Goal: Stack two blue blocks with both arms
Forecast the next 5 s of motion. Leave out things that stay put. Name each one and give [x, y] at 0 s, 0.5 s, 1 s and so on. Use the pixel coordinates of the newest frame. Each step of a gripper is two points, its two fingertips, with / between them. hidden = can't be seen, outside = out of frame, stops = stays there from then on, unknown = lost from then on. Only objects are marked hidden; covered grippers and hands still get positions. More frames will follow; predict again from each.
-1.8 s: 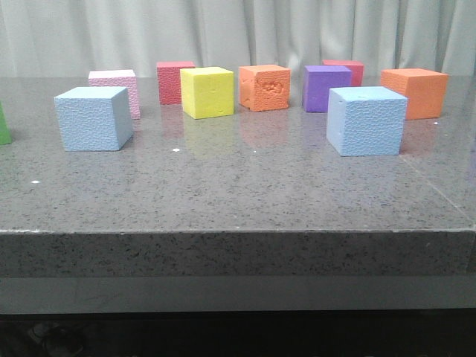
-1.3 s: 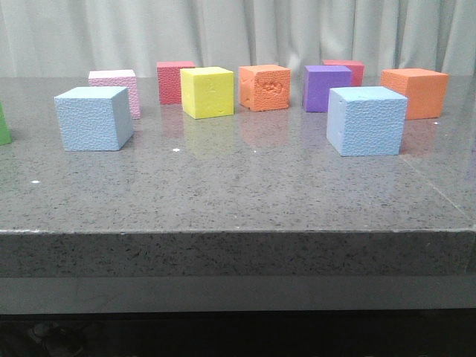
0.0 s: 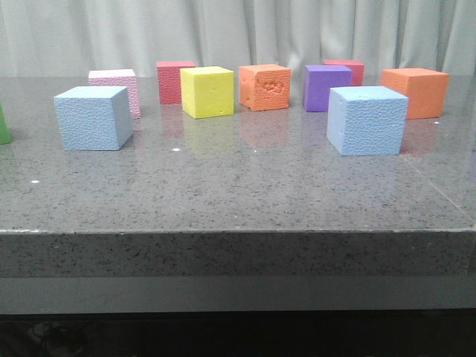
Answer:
light blue foam block: [367, 120] [367, 120] [367, 120] [367, 120] [367, 120] [335, 112] [286, 106] [269, 119] stops
robot's right gripper: outside outside outside [361, 41]/[422, 51] [328, 101]/[382, 106] [305, 91]/[348, 96] [252, 96]/[297, 100] [236, 101]/[294, 106] [274, 2]/[339, 1] outside outside

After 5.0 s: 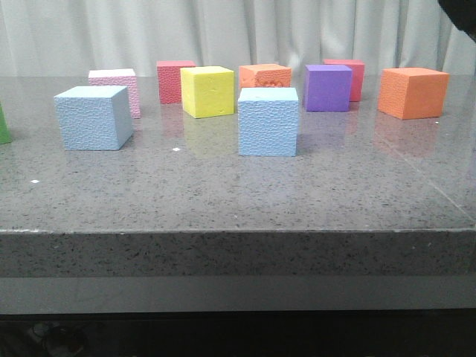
light blue foam block: [94, 118] [94, 118] [94, 118] [113, 93] [188, 55] [251, 50] [263, 64] stops
robot's left gripper: outside [13, 16]/[73, 16] [64, 90]/[122, 90] [83, 108]/[122, 109] [177, 37]/[219, 38] [241, 52]/[287, 51] [235, 52]/[300, 50] outside outside outside outside

